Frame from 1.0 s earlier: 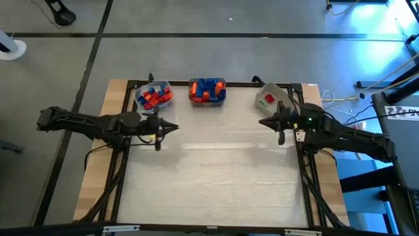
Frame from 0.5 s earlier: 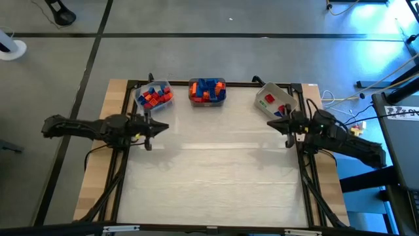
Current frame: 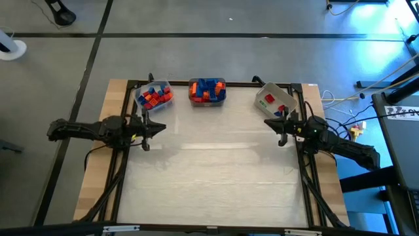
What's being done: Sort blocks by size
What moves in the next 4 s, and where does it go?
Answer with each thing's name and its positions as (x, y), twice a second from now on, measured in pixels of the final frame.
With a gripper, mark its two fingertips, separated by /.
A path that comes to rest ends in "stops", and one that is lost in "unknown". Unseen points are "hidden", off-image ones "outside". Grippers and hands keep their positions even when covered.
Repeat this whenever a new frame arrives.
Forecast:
robot's right gripper: (264, 121)/(264, 121) (264, 120)/(264, 120) (262, 129)/(262, 128) (262, 129)/(262, 128) (263, 130)/(263, 129) (267, 146)/(267, 145) (267, 146)/(267, 146) (265, 142)/(264, 142) (262, 133)/(262, 133)

